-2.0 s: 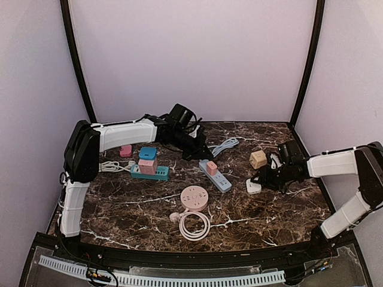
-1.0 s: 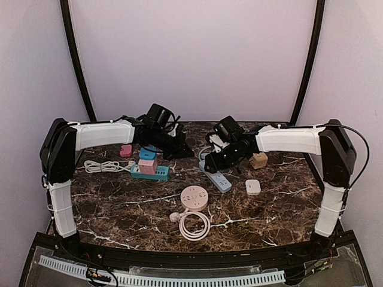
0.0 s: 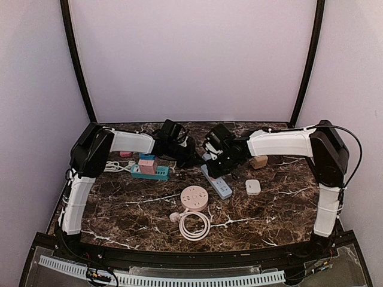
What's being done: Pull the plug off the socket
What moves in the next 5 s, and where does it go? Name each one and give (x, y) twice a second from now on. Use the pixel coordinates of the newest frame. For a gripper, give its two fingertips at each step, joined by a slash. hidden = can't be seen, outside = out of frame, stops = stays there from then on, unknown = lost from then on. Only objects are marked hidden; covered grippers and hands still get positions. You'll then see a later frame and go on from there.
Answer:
small pink plug: (213, 174) (213, 175) (213, 175) (213, 175) hidden hidden hidden hidden hidden (218, 155) (234, 160)
robot's left gripper: (204, 163)/(204, 163) (209, 168)/(209, 168) (207, 171)/(207, 171) (208, 173)/(208, 173) stops
robot's right gripper: (209, 175)/(215, 173) (210, 175)/(215, 173) (209, 174)/(215, 172) (210, 174)/(215, 172) (211, 174)/(216, 172) (211, 174)/(216, 172) (211, 174)/(216, 172) (211, 174)/(216, 172) (213, 176)/(218, 173) (217, 152)/(222, 150) (233, 157)/(238, 157)

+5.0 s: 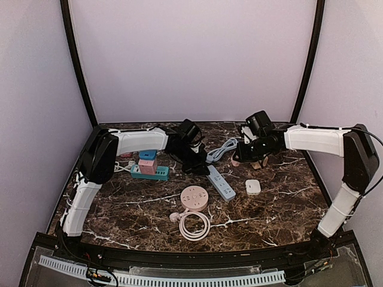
small pink plug: (236, 160) (230, 164) (229, 170) stops
blue square plug adapter: (148, 154) (148, 154) (148, 154) (148, 154) (148, 154) (148, 154) (148, 154) (148, 154) (167, 158) (177, 161) (180, 161)
pink cube socket adapter: (148, 165) (148, 165) (148, 165) (148, 165) (148, 165) (148, 165) (148, 165) (148, 166) (166, 170) (175, 172) (177, 173)
teal power strip: (150, 172) (150, 172) (150, 172) (150, 172) (150, 172) (150, 172) (150, 172) (150, 173) (167, 177) (175, 179) (178, 180)
robot's left gripper: (208, 174)/(208, 173) (206, 161)/(206, 161) (191, 153)/(192, 153) (174, 147)/(177, 146) (149, 147)/(160, 145) (140, 150)/(159, 148) (139, 150)/(158, 150) (141, 151)/(157, 151) (162, 154)/(177, 156) (175, 154)/(191, 156) (168, 151)/(186, 150)
robot's right gripper: (233, 158)/(238, 158) (228, 162)/(233, 163) (227, 167)/(233, 169) (227, 168)/(237, 171) (225, 165)/(241, 167) (210, 161)/(229, 161) (193, 165)/(211, 163) (192, 165)/(210, 162) (191, 164)/(209, 162) (192, 163)/(209, 162) (191, 157)/(205, 157)

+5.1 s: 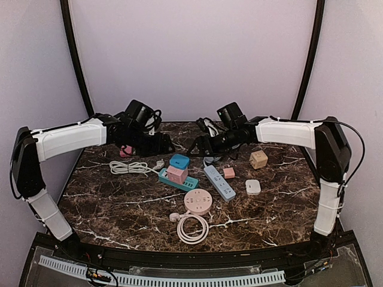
blue square plug adapter: (180, 161) (180, 161) (179, 161) (178, 160) (178, 159) (178, 159) (178, 159) (178, 157) (200, 150) (230, 145) (263, 165)
robot's left gripper: (158, 153)/(175, 151) (160, 170)/(172, 165) (163, 173)/(173, 168) (164, 173)/(174, 169) (164, 173)/(174, 169) (164, 173)/(173, 169) (164, 173)/(173, 169) (165, 173)/(173, 169) (165, 171)/(174, 167) (172, 154)/(183, 150) (175, 156)/(188, 154)
robot's right gripper: (187, 155)/(200, 156) (180, 162)/(190, 164) (180, 162)/(188, 164) (179, 158)/(186, 160) (179, 160)/(183, 162) (180, 161)/(182, 162) (181, 161)/(183, 162) (182, 160)/(183, 161) (185, 143)/(186, 144) (236, 149)/(238, 150) (270, 169)/(273, 170)

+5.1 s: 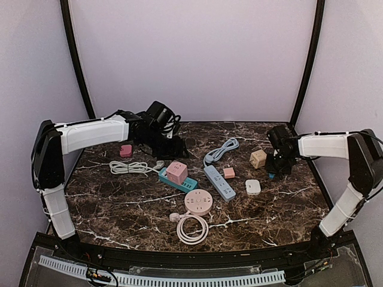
blue square plug adapter: (273, 170) (272, 172) (268, 174) stops
robot's left gripper: (175, 158)/(188, 156) (170, 162)/(186, 162) (167, 164)/(184, 165) (170, 167)/(187, 171) (171, 170)/(184, 174) (171, 168)/(185, 171) (172, 169)/(186, 171) (175, 169)/(190, 172) stops
robot's right gripper: (271, 171)/(274, 172) (267, 170)/(274, 171) (258, 172)/(270, 173) (226, 165)/(240, 165) (200, 169)/(207, 170) (192, 174)/(192, 174) (189, 179)/(189, 179) stops

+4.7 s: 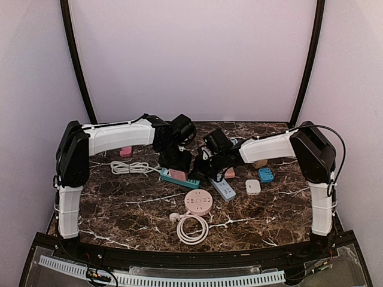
pink cube socket adapter: (179, 170) (180, 172) (180, 171) (182, 167) (183, 161) (168, 135) (172, 149) (171, 149) (166, 149) stops
robot's left gripper: (174, 168)/(189, 170) (175, 169)/(190, 172) (175, 169)/(190, 172) (178, 165)/(193, 166) (175, 158)/(191, 158) (163, 136)/(174, 129) (168, 153)/(176, 145) (166, 151)/(175, 143) (159, 148)/(173, 139) (152, 147)/(166, 142) (145, 141)/(164, 136)
robot's right gripper: (189, 178)/(189, 178) (189, 178)/(189, 178) (189, 178)/(189, 178) (189, 178)/(189, 178) (189, 175)/(189, 175) (192, 142)/(201, 144) (213, 144)/(228, 146) (215, 145)/(231, 147) (215, 145)/(231, 147) (216, 145)/(231, 147) (217, 142)/(237, 145)

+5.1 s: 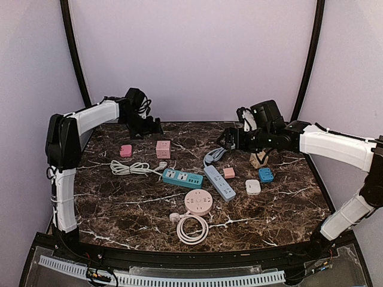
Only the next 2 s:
robot's left gripper: (144, 138)/(163, 134) (137, 139)/(157, 136) (113, 140)/(133, 136) (90, 140)/(110, 136) (85, 150)/(105, 148)
robot's right gripper: (218, 141)/(238, 145) (234, 130)/(256, 133) (280, 131)/(301, 135) (286, 143)/(306, 145) (282, 140)/(301, 139)

